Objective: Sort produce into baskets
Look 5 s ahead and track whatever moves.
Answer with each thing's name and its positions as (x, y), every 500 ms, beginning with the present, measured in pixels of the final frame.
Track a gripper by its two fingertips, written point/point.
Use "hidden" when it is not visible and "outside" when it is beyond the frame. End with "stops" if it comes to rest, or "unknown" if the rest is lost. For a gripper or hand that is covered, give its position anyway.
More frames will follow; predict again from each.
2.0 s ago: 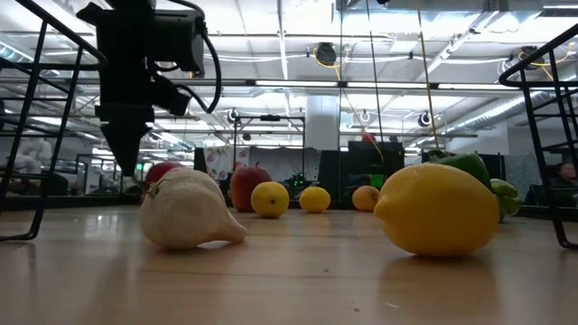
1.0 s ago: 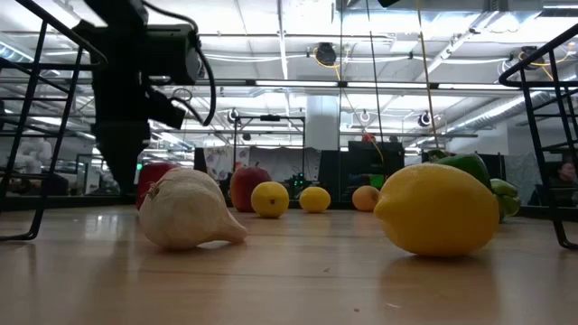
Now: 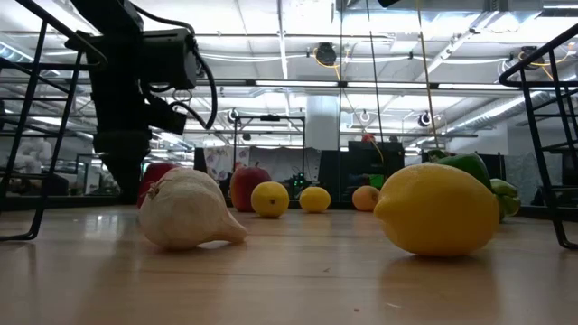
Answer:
red apple: (162, 187) (163, 186) (127, 59) hidden hidden hidden hidden hidden hidden hidden hidden
robot's left gripper: (135, 195)/(135, 199) (136, 196)/(136, 197) (99, 101)/(98, 99) outside outside outside outside outside outside outside (229, 11)/(230, 11)
robot's right gripper: outside/(381, 4) outside/(381, 4) outside/(383, 8) outside/(382, 8) outside/(382, 7) outside/(382, 7) outside/(382, 7) outside/(378, 7) (320, 55)/(317, 54) (271, 100)/(277, 102) (290, 85)/(293, 89)

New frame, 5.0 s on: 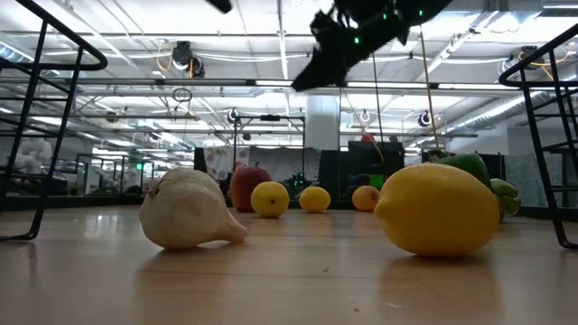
robot's left gripper: (229, 11)/(230, 11) outside (212, 11)/(214, 12) (218, 19)/(220, 21) (218, 19)/(220, 21) (218, 20)/(220, 22) (214, 18)/(216, 19) outside outside outside outside
robot's right gripper: (290, 85)/(293, 89) (257, 130)/(261, 134) (254, 150)/(260, 153) (249, 153)/(255, 155) (249, 160)/(253, 161) (252, 163)/(252, 163) (271, 105)/(271, 105) outside outside outside outside

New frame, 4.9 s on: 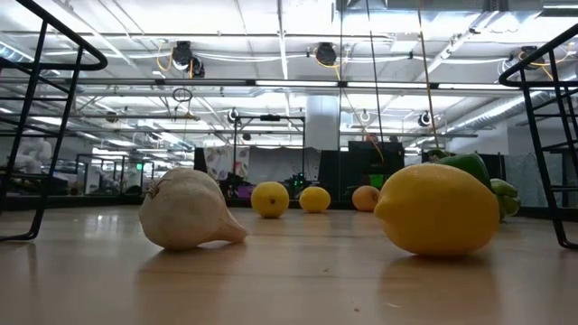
robot's left gripper: outside outside outside outside (249, 96)/(250, 98) (190, 139)/(185, 140) (188, 153)/(177, 155) (177, 159)/(170, 160) (178, 158)/(193, 162) (165, 170)/(184, 177) (170, 164)/(194, 170)
robot's right gripper: outside outside outside outside outside (407, 59)/(406, 48) (354, 75)/(350, 70) (339, 73)/(334, 69) (335, 72)/(330, 69) (336, 71)/(331, 69) (312, 32)/(304, 35)

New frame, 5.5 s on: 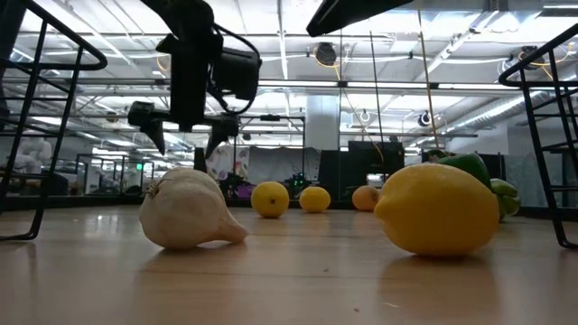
robot's left gripper: (163, 153)/(205, 158) (155, 169)/(196, 175) (148, 180)/(189, 187) (150, 188)/(190, 196) (147, 189)/(186, 198) (153, 192)/(187, 199) (157, 193)/(183, 198) (162, 193)/(179, 197) (167, 193)/(185, 198) (192, 166)/(211, 171) (237, 95)/(256, 96)
robot's right gripper: (320, 30)/(308, 34) (331, 19)/(313, 24) (336, 18)/(316, 23) (336, 18)/(316, 23) (343, 13)/(321, 19) (344, 13)/(321, 19) (344, 13)/(321, 19) (346, 16)/(323, 22) (345, 16)/(323, 21) (346, 17)/(324, 23) outside

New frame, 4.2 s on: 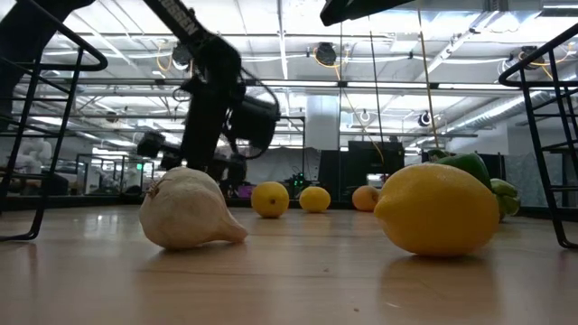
robot's left gripper: (177, 187)/(195, 192) (213, 144)/(232, 148) (262, 64)/(280, 61) outside outside outside outside outside outside outside outside
robot's right gripper: (345, 16)/(323, 21) (372, 34)/(347, 40) outside outside outside outside outside outside outside outside outside

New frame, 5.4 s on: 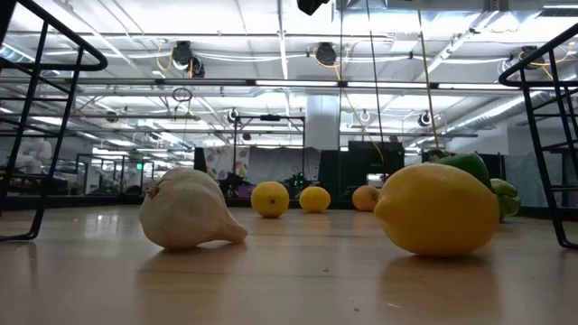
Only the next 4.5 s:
white garlic bulb: (186, 211) (186, 211) (186, 211) (186, 211) (186, 211) (186, 211) (181, 211) (172, 210) (165, 201) (167, 166)
robot's left gripper: outside outside (377, 39)/outside (241, 126)/(264, 111) (241, 161)/(276, 143) (212, 242)/(250, 241) (207, 242)/(241, 245) (205, 225)/(223, 226) (206, 225)/(208, 224) (227, 154)/(230, 149)

